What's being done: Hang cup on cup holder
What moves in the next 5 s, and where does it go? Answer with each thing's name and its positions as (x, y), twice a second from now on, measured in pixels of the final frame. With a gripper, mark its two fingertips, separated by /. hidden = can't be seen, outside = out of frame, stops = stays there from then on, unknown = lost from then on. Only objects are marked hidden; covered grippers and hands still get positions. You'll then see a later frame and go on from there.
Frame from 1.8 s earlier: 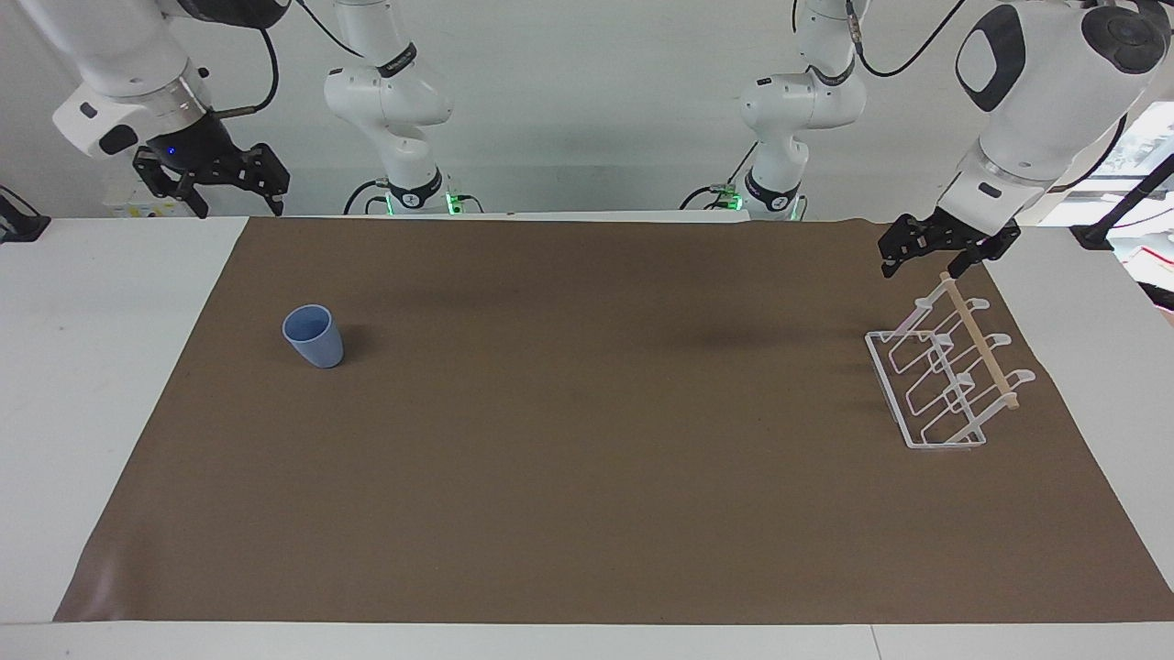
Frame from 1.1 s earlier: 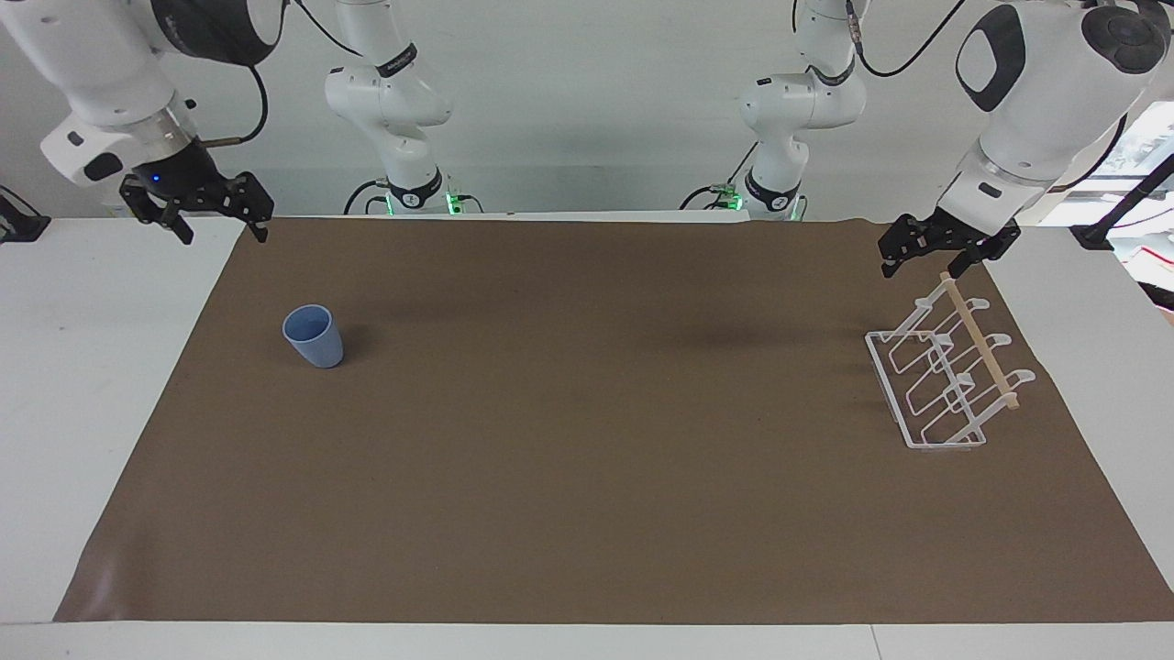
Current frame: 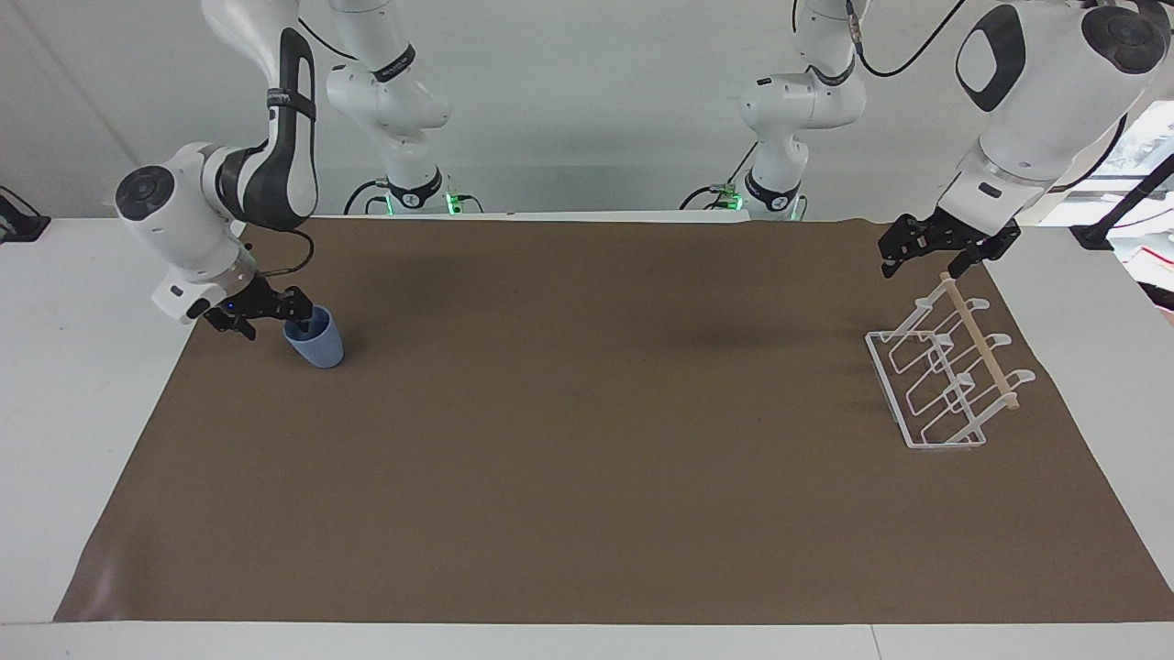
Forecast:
blue plastic cup: (314, 335) (314, 335) (368, 316) (455, 282) (539, 255) (588, 247) (606, 249) (609, 253) (606, 257) (608, 259) (634, 271)
robot's left gripper: (890, 272)/(952, 271) (888, 272)/(950, 272) (882, 272)/(941, 272) (811, 284)/(845, 262) (740, 282)/(746, 240) (679, 245)/(678, 203) (653, 262)/(652, 219) (636, 295)/(634, 251) (633, 289)/(632, 257) (634, 288)/(633, 256) (652, 297)/(649, 264)
robot's right gripper: (255, 335)/(304, 328) (289, 338)/(295, 337) (333, 326)/(335, 325) (437, 293)/(439, 292) (533, 258)/(533, 257) (579, 258)/(580, 257) (591, 258)/(591, 257) (597, 261)/(598, 260) (594, 265)/(595, 264) (595, 265)/(595, 263) (560, 280)/(568, 264)

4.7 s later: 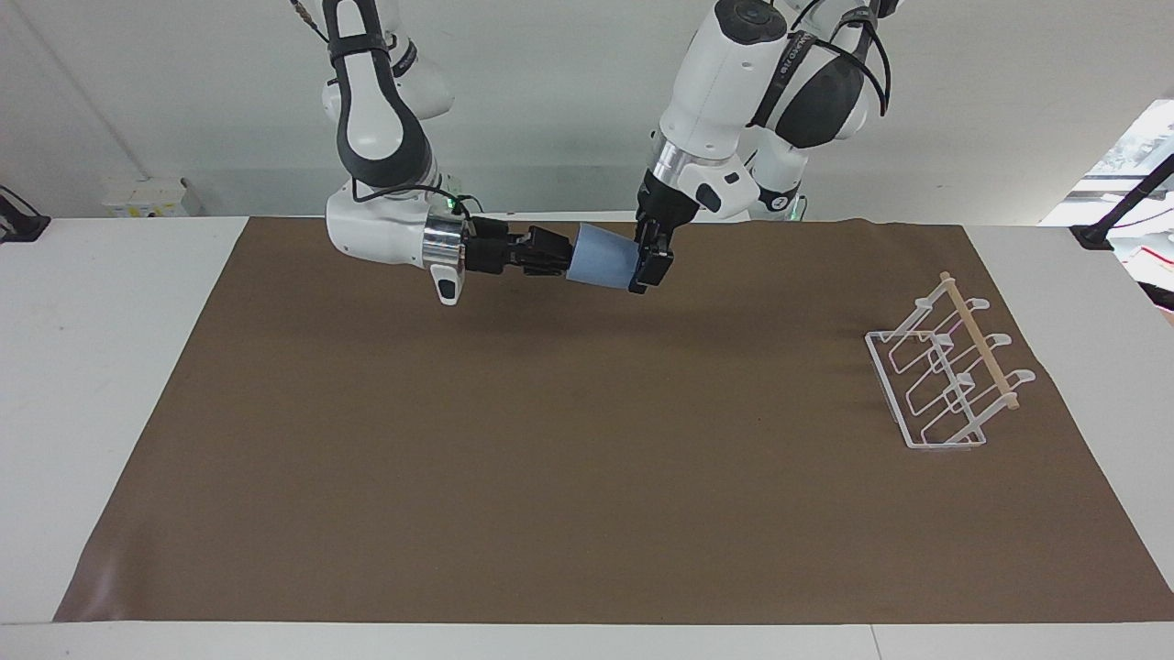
blue plastic cup: (609, 259) (654, 280) (762, 307) (894, 327) (981, 357) (985, 381) (985, 376) (956, 384) (943, 391) stops
robot's left gripper: (637, 290)/(636, 257) (684, 310)/(678, 276) (799, 326)/(793, 292) (933, 339)/(928, 301) (1028, 368)/(1021, 326) (1026, 391)/(1016, 350) (1025, 387)/(1014, 346) (1010, 392)/(995, 337) (998, 415)/(991, 360) (964, 413)/(991, 367) (938, 366)/(989, 344)
robot's right gripper: (594, 265)/(597, 259) (500, 294)/(519, 274) (361, 326)/(409, 313) (264, 298)/(326, 291) (189, 205)/(261, 205) (202, 205)/(272, 205) stops

